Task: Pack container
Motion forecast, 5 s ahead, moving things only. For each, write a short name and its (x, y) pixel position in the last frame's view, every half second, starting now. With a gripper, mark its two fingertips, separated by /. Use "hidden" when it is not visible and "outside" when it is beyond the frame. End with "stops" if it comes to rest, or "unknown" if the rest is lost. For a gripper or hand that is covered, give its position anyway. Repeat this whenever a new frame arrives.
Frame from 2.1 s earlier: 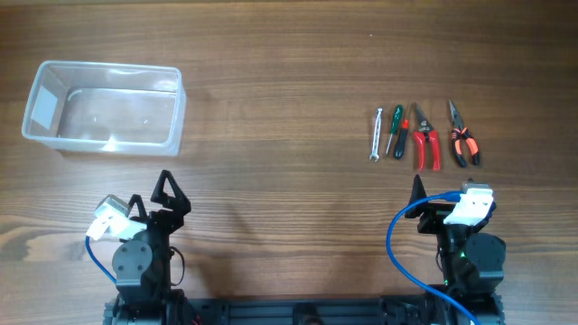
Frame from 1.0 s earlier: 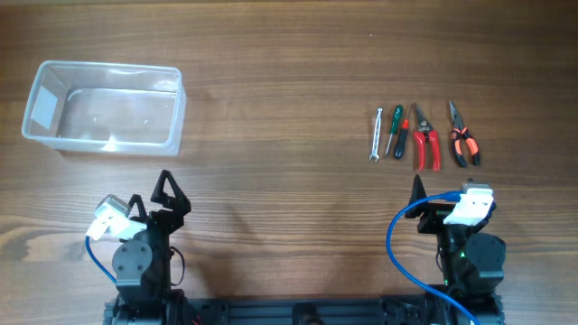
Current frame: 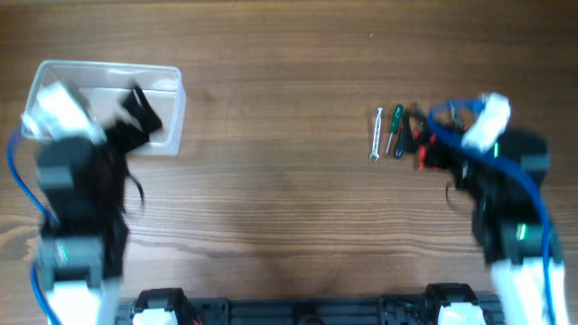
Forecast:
clear plastic container: (106, 107) (110, 107) (116, 107) (121, 107) (173, 109) (231, 113) (290, 116) (274, 127) (266, 131) stops
robot's left gripper: (85, 110)/(134, 84) outside/(8, 18) outside/(43, 84) (39, 104)/(64, 103) (80, 100)/(80, 100) (216, 96)/(217, 96) (226, 126)/(227, 126) (196, 131)/(197, 131) (181, 148)/(221, 148) (75, 72)/(131, 62) (0, 102)/(57, 80)
robot's right gripper: (405, 111)/(443, 123) (384, 75)/(416, 94) (383, 106)/(414, 132) (383, 119)/(415, 146) (391, 95)/(424, 120) (414, 70)/(449, 96) (415, 73)/(451, 98) (419, 70)/(456, 96) (418, 73)/(457, 96) (502, 110)/(541, 140) (462, 147)/(494, 155)

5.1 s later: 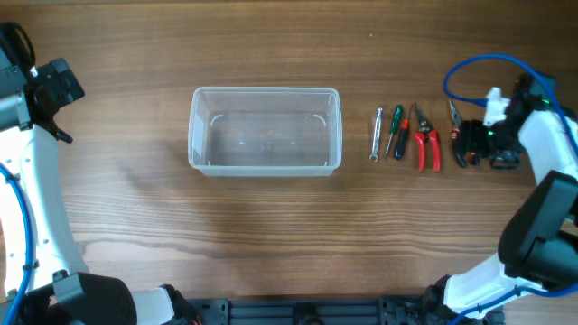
orange and black needle-nose pliers: (463, 137) (463, 137) (440, 83) (335, 52) (235, 127) (247, 129) stops
red-handled snips: (426, 139) (426, 139) (426, 139) (426, 139) (426, 139) (426, 139) (426, 139) (426, 139) (426, 139) (425, 139) (354, 18)
robot's right gripper: (455, 146)/(486, 151) (446, 156)/(463, 157) (458, 147)/(461, 147) (259, 89)/(261, 86) (261, 133)/(261, 130) (265, 133)/(268, 118) (437, 41)/(479, 39) (420, 134)/(441, 141) (406, 141)/(427, 146) (418, 149)/(420, 150) (328, 44)/(331, 41)

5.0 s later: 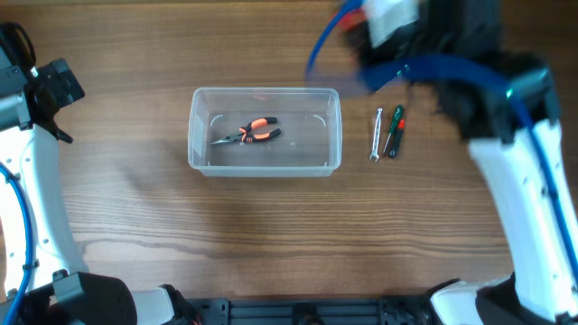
red-handled snips: (354, 18) (256, 144) (254, 152) stops
black and red screwdriver: (398, 135) (398, 135) (398, 135) (398, 135) (398, 135) (375, 121) (336, 97) (297, 72) (293, 102) (290, 132) (288, 144)
robot's right gripper: (328, 44)/(331, 41) (265, 150)/(265, 147) (260, 156)/(260, 139) (415, 33)/(450, 25) (396, 129)/(414, 137) (395, 139)/(406, 144) (404, 134)/(407, 135) (293, 88)/(296, 83) (300, 152)/(300, 148) (313, 65)/(330, 39) (370, 99)/(390, 108)

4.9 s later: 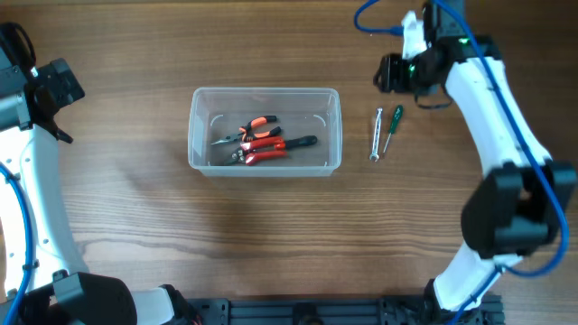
green screwdriver: (394, 126) (394, 126) (394, 126) (399, 132) (393, 59) (353, 84) (309, 116) (302, 125) (300, 128) stops
robot's right gripper: (375, 82)/(395, 85) (392, 106)/(413, 118) (396, 109)/(414, 118) (405, 120)/(407, 121) (395, 28)/(399, 29) (279, 131)/(280, 126) (283, 123)/(284, 118) (278, 128)/(277, 108) (336, 29)/(373, 5) (379, 91)/(402, 100) (370, 107)/(385, 112)

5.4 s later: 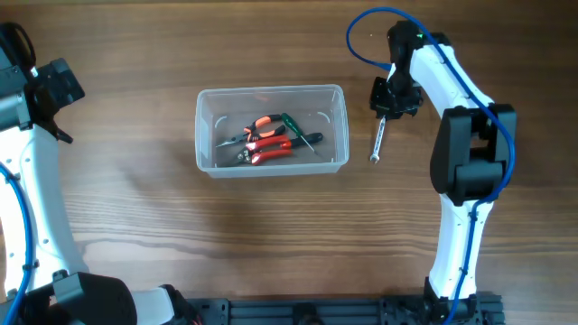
small silver wrench: (379, 137) (381, 47) hidden hidden (284, 130) stops
robot's right gripper: (381, 117)/(384, 117) (371, 21)/(375, 20) (271, 125)/(271, 121) (273, 137)/(273, 99) (341, 42)/outside (343, 32)/outside outside (508, 114)/outside (438, 163)/(492, 165) (424, 166)/(467, 172) (424, 166)/(466, 172)

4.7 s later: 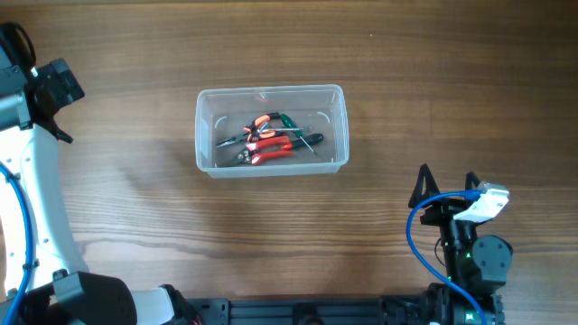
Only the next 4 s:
robot's left gripper: outside/(56, 81) outside/(56, 81) outside/(48, 86) (66, 132)/(134, 125) (151, 168)/(202, 178) (158, 175)/(206, 182) stops

